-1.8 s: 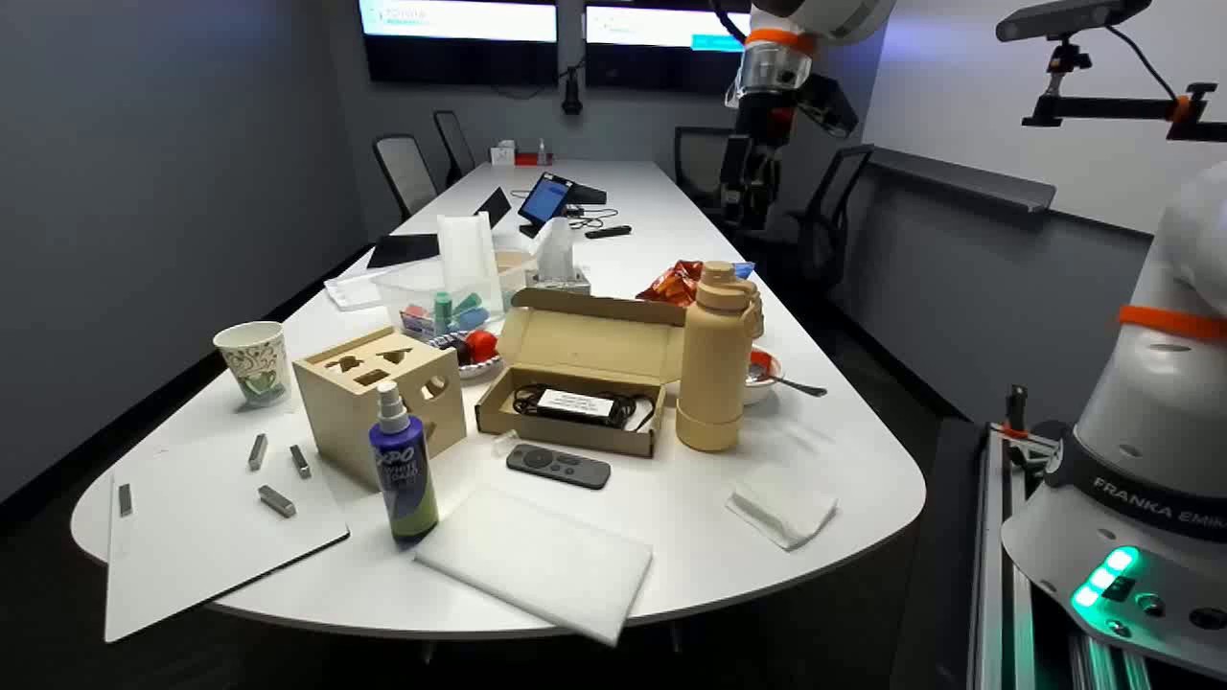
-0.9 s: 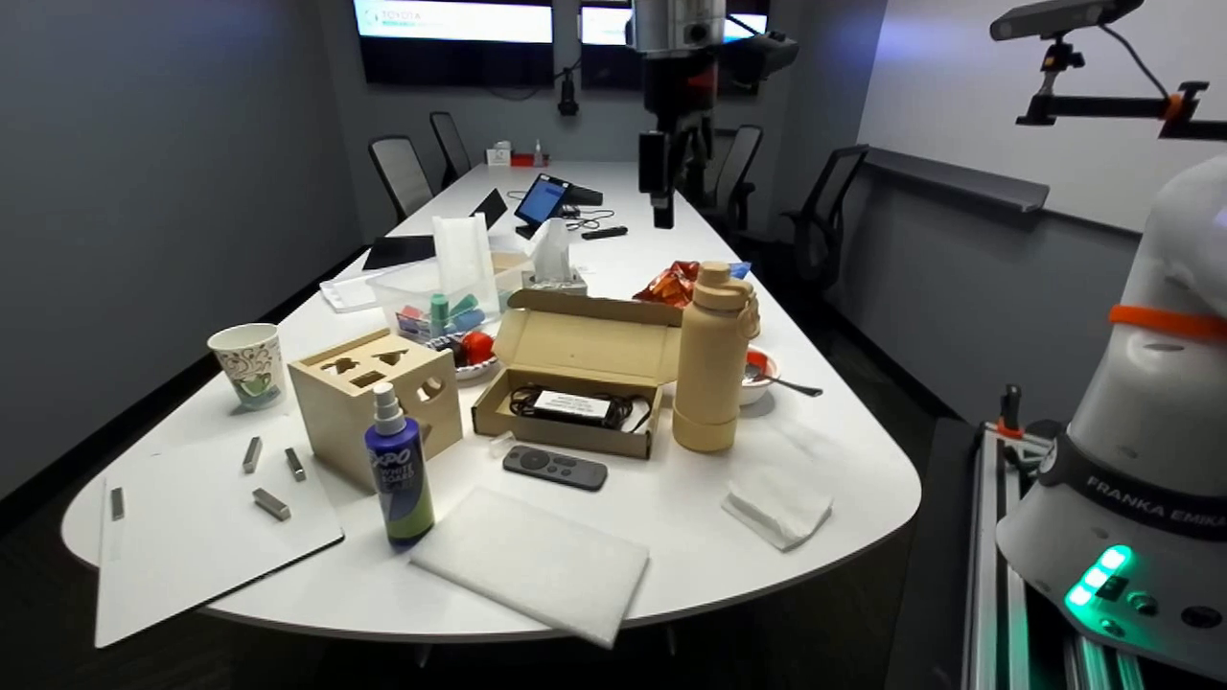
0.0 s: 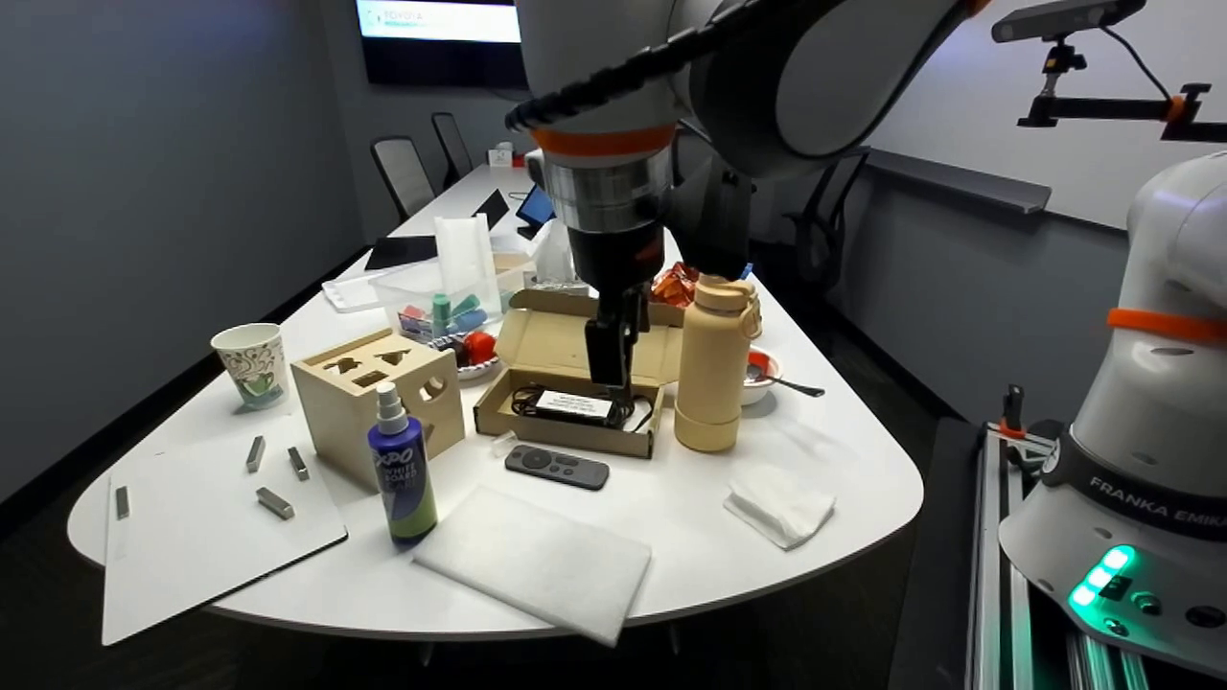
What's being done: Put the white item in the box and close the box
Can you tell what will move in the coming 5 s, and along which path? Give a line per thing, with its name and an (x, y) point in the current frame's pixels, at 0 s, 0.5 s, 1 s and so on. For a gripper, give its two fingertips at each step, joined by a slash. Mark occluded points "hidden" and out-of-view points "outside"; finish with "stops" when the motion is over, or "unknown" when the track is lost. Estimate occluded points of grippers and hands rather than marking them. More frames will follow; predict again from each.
gripper: (640, 329)/(624, 391) (621, 361)/(605, 426) (577, 465)/(553, 551) (548, 518)/(525, 614) (543, 531)/(520, 624) (552, 525)/(530, 614) (556, 546)/(542, 609) (554, 556)/(548, 582) (553, 552)/(552, 557) (557, 533)/(550, 556) (565, 551)/(540, 632)

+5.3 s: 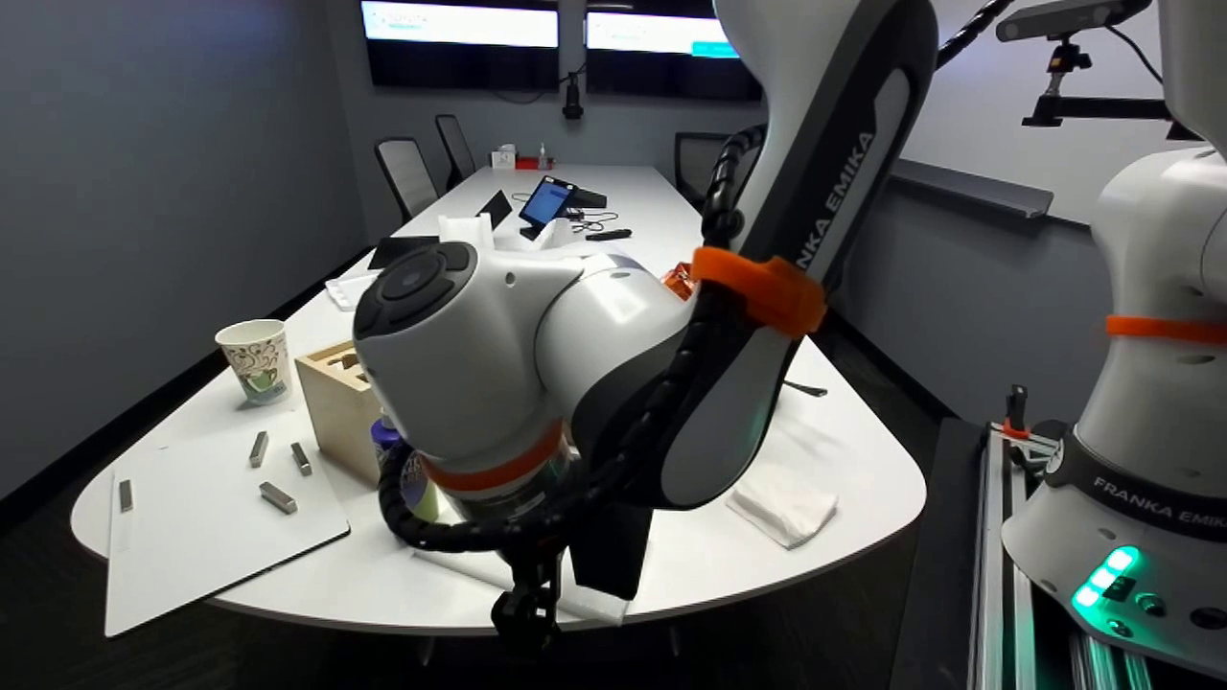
white foam sheet: (535, 556) (535, 556) (534, 554) (532, 551) (540, 506) (556, 423) (556, 375) (556, 373) (563, 380) (572, 384) (576, 385)
gripper: (579, 540)/(553, 632) (593, 542)/(570, 627) (595, 573)/(581, 626) (590, 587)/(581, 622) (579, 560)/(576, 571) (622, 464)/(618, 474) (632, 403)/(628, 412) (607, 382)/(605, 391) (605, 390)/(604, 398) (612, 382)/(612, 390) (618, 376)/(618, 384)

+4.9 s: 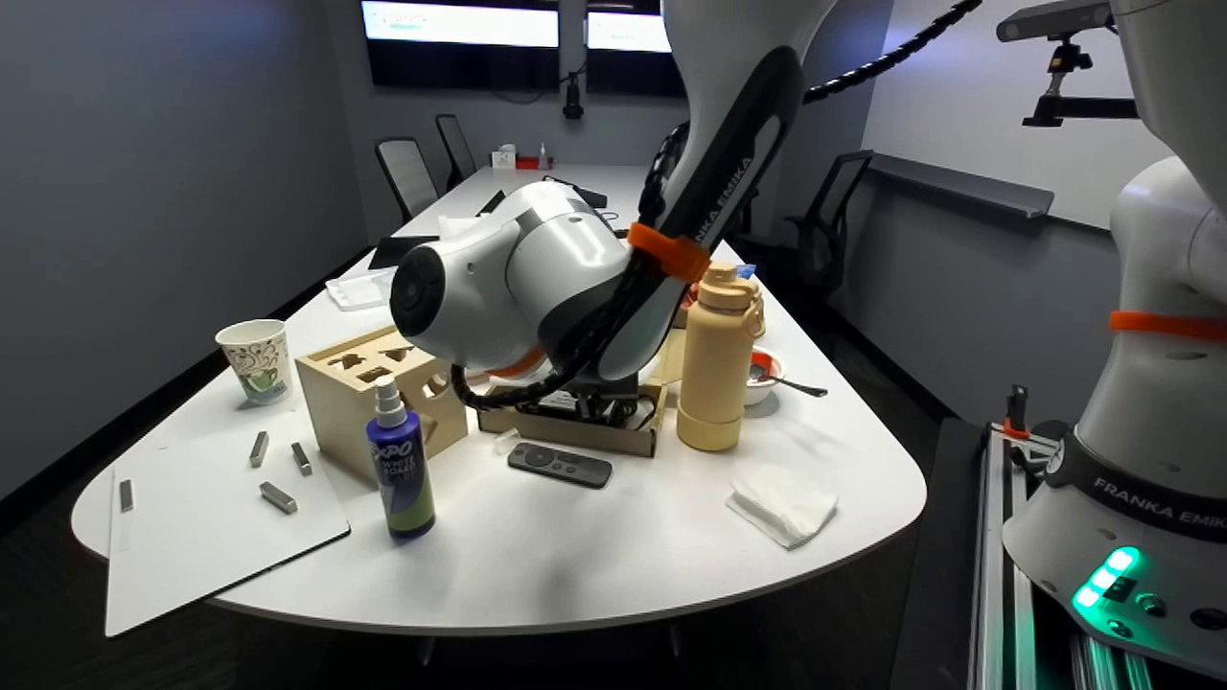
gripper: (617, 374)/(618, 382) (606, 377)/(607, 405) (590, 368)/(592, 429) (582, 349)/(573, 408) (595, 291)/(578, 347) (600, 282)/(581, 337) (605, 282)/(573, 330) (619, 260)/(577, 294) (629, 257)/(586, 282) (639, 270)/(597, 290) (647, 287)/(606, 306)

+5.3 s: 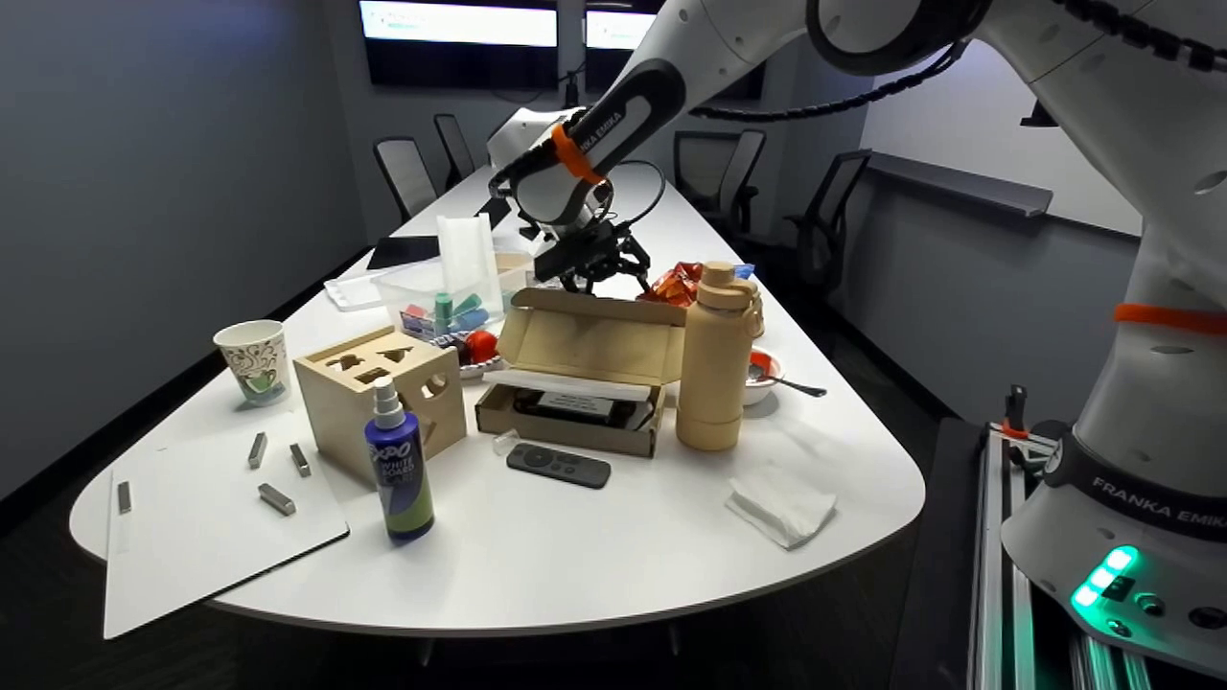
white foam sheet: (567, 385) (567, 385) (564, 393) (564, 399) (564, 401) (562, 403) (562, 410) hidden hidden hidden hidden
brown cardboard box: (581, 374) (581, 374) (577, 380) (571, 384) (569, 389) (566, 402) (566, 422) stops
gripper: (648, 289)/(606, 309) (649, 289)/(605, 312) (642, 294)/(596, 319) (627, 298)/(580, 324) (612, 304)/(564, 332) (600, 320)/(552, 351) (605, 342)/(558, 378) (609, 367)/(562, 404) (611, 377)/(564, 415) stops

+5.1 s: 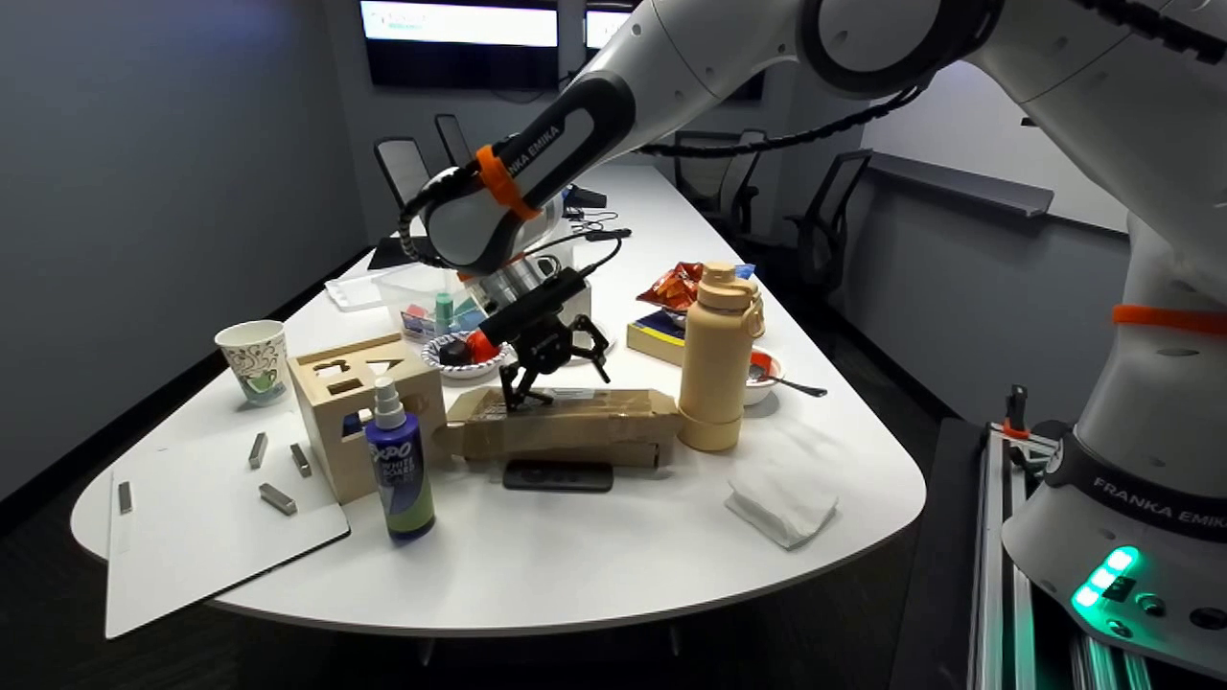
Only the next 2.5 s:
gripper: (607, 381)/(559, 417) (606, 381)/(559, 416) (607, 381)/(559, 416) (607, 385)/(558, 418) (608, 381)/(558, 413) (610, 356)/(556, 384)

